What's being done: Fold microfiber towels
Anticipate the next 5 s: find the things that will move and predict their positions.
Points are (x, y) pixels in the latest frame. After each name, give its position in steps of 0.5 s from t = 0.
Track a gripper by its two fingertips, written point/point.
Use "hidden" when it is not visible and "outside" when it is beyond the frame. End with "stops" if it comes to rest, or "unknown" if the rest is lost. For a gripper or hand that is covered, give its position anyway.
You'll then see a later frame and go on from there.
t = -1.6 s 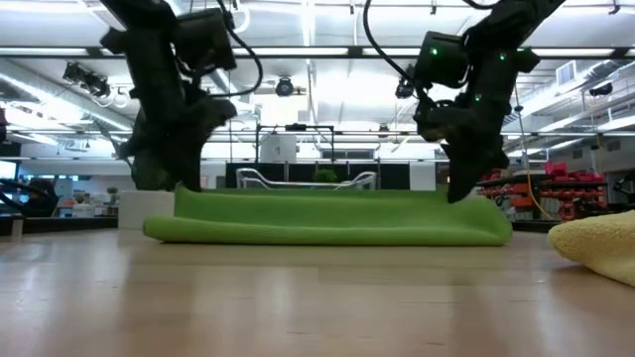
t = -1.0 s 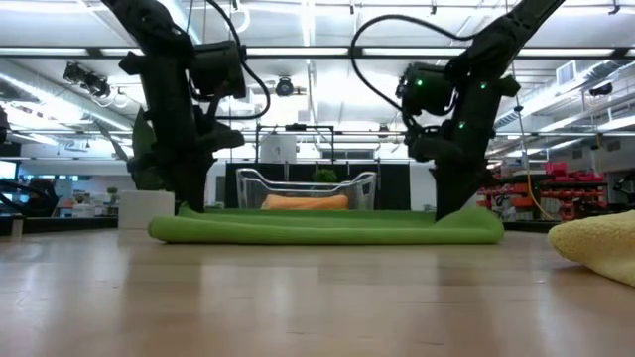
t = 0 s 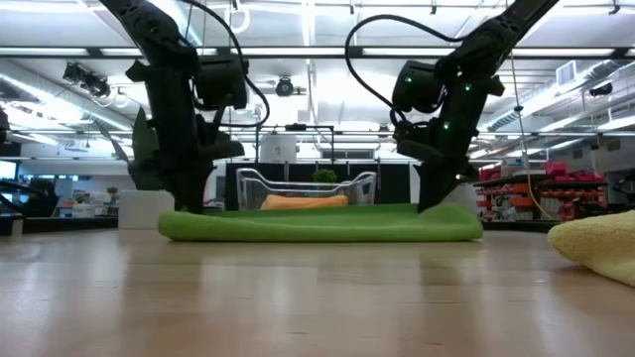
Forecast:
green microfiber towel: (320, 224) (308, 226) (296, 228) (284, 230) (284, 230) (302, 232) (317, 234) (322, 233) stops
robot's left gripper: (190, 220)/(191, 220) (171, 229)/(182, 231) (169, 202)/(188, 203) (185, 169)/(203, 162) (195, 160)/(210, 152) (183, 189)/(196, 185) (185, 227)/(199, 225) (196, 222)/(208, 221) (211, 218)/(221, 216) stops
robot's right gripper: (427, 215)/(428, 215) (437, 219)/(444, 219) (435, 219)/(445, 219) (404, 175)/(412, 180) (403, 214)/(403, 214) (437, 241)/(438, 241) (442, 215)/(443, 216) (457, 150)/(463, 154) (506, 169)/(525, 182) (506, 210)/(525, 224) (494, 218)/(512, 230)

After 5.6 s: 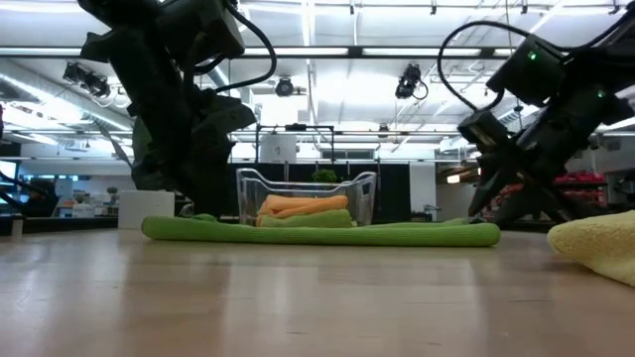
green microfiber towel: (320, 234) (320, 234) (320, 234) (318, 233) (317, 232) (315, 231) (323, 229) (365, 225) (368, 220) (351, 217) (331, 214)
robot's left gripper: (219, 215)/(229, 213) (219, 216)/(228, 213) (220, 215)/(230, 213) (209, 220)/(218, 219) (190, 224)/(195, 225) (191, 228)/(192, 228) (205, 235)/(206, 235) (249, 235)/(249, 235) (285, 233)/(286, 233) (271, 186)/(273, 186) (227, 152)/(229, 152)
robot's right gripper: (471, 216)/(487, 231) (467, 230)/(484, 244) (455, 232)/(471, 246) (425, 232)/(440, 245) (430, 234)/(431, 235) (429, 233)/(430, 234) (428, 210)/(428, 210) (458, 191)/(458, 191) (444, 174)/(444, 174) (410, 173)/(410, 173) (342, 171)/(342, 171)

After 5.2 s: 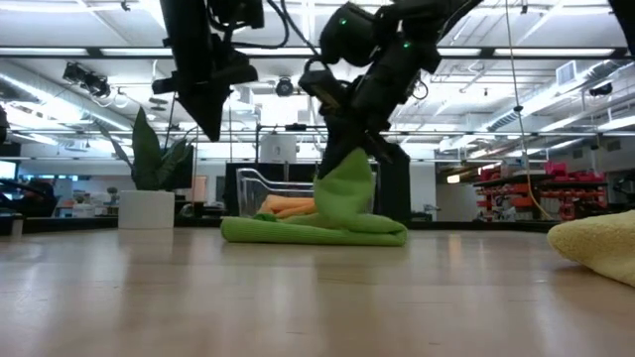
green microfiber towel: (322, 213) (311, 216) (300, 215) (292, 216) (286, 221) (284, 228) (299, 228) (337, 229) (376, 229) (391, 229) (391, 229)
robot's left gripper: (216, 140)/(217, 140) (214, 135)/(216, 135) (215, 135)/(217, 135) (213, 136)/(213, 136) (194, 133)/(195, 133) (205, 132)/(206, 132) (197, 170)/(200, 171) (222, 180)/(223, 180) (246, 174)/(248, 174) (269, 173)/(272, 173) (274, 176)/(276, 176)
robot's right gripper: (326, 178)/(326, 178) (315, 197)/(315, 198) (291, 177)/(299, 185) (271, 152)/(286, 173) (260, 115)/(272, 140) (324, 170)/(332, 177) (341, 208)/(342, 208) (399, 251)/(400, 251) (451, 242)/(451, 242) (434, 183)/(436, 184) (475, 152)/(490, 162)

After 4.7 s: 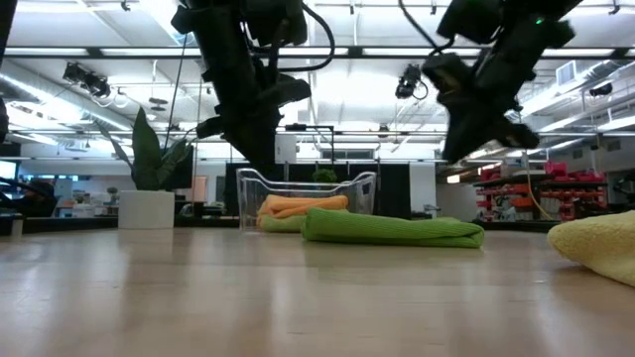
green microfiber towel: (391, 229) (391, 229) (391, 229) (391, 229) (391, 229) (383, 229) (358, 229) (352, 229) (353, 229) stops
robot's left gripper: (270, 175)/(273, 175) (281, 173)/(283, 173) (286, 171)/(288, 171) (297, 166)/(298, 166) (299, 164)/(301, 164) (299, 164)/(302, 163) (298, 165)/(299, 164) (265, 226)/(266, 226) (280, 235)/(281, 235) (283, 250)/(286, 250) (298, 249)/(300, 248)
robot's right gripper: (444, 161)/(449, 164) (471, 154)/(489, 171) (494, 203)/(515, 220) (484, 214)/(504, 231) (469, 228)/(488, 245) (449, 228)/(469, 245) (419, 231)/(437, 247) (421, 232)/(440, 249) (420, 232)/(439, 249) (413, 225)/(431, 243) (388, 226)/(406, 244)

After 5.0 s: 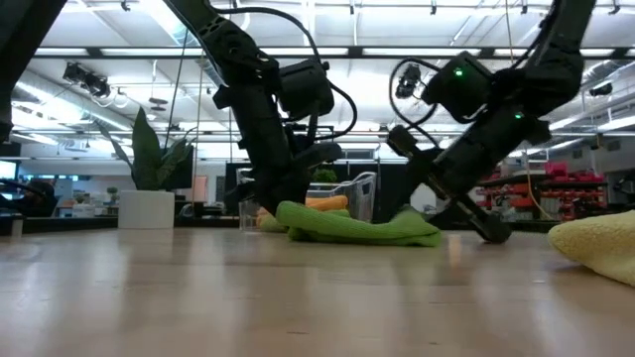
green microfiber towel: (357, 227) (346, 224) (346, 224) (357, 214) (370, 201) (366, 177) (337, 136) (292, 123) (283, 158) (303, 177) (324, 182)
robot's left gripper: (298, 249)/(300, 248) (291, 251)/(294, 251) (292, 252)/(293, 251) (293, 219)/(295, 218) (283, 155)/(285, 154) (249, 155)/(250, 155) (219, 183)/(219, 183) (210, 221)/(212, 220) (226, 215)/(228, 214) (230, 213)/(231, 213) (233, 211)/(236, 211)
robot's right gripper: (388, 226)/(406, 244) (370, 232)/(388, 248) (380, 237)/(388, 244) (413, 234)/(415, 236) (414, 194)/(415, 194) (379, 135)/(380, 136) (352, 89)/(353, 89) (300, 92)/(300, 92) (287, 132)/(288, 132) (328, 159)/(328, 159) (346, 179)/(347, 180)

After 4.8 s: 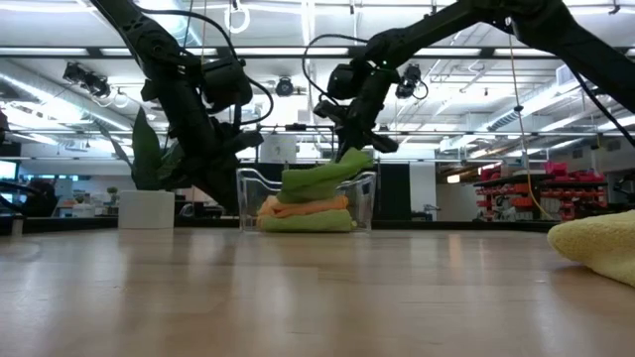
green microfiber towel: (321, 179) (328, 186) (333, 187) (334, 187) (334, 187) (331, 188) (331, 189) (336, 189) (351, 192) (359, 193) (359, 193)
clear plastic bin: (307, 200) (307, 200) (312, 200) (313, 200) (313, 200) (310, 200) (310, 200) (311, 200) (327, 200) (337, 200) (337, 200)
orange towel: (303, 208) (303, 208) (307, 208) (308, 208) (308, 208) (305, 208) (305, 208) (307, 209) (323, 210) (332, 210) (332, 210)
light green towel: (307, 222) (307, 222) (312, 222) (314, 222) (314, 222) (311, 222) (311, 222) (313, 222) (328, 223) (336, 224) (336, 224)
robot's left gripper: (234, 211)/(235, 211) (233, 212)/(234, 212) (232, 212)/(234, 212) (232, 212)/(234, 211) (233, 212)/(234, 212) (238, 211)/(240, 210) (238, 211)/(241, 210) (239, 210)/(241, 209) (230, 212)/(232, 212) (218, 215)/(221, 214) (230, 209)/(233, 208)
robot's right gripper: (338, 165)/(338, 166) (347, 187)/(357, 191) (343, 171)/(361, 180) (331, 150)/(344, 158) (320, 175)/(321, 176) (321, 202)/(321, 202) (326, 190)/(326, 190) (352, 199)/(352, 199) (377, 210)/(377, 210) (371, 184)/(372, 184) (347, 179)/(347, 179)

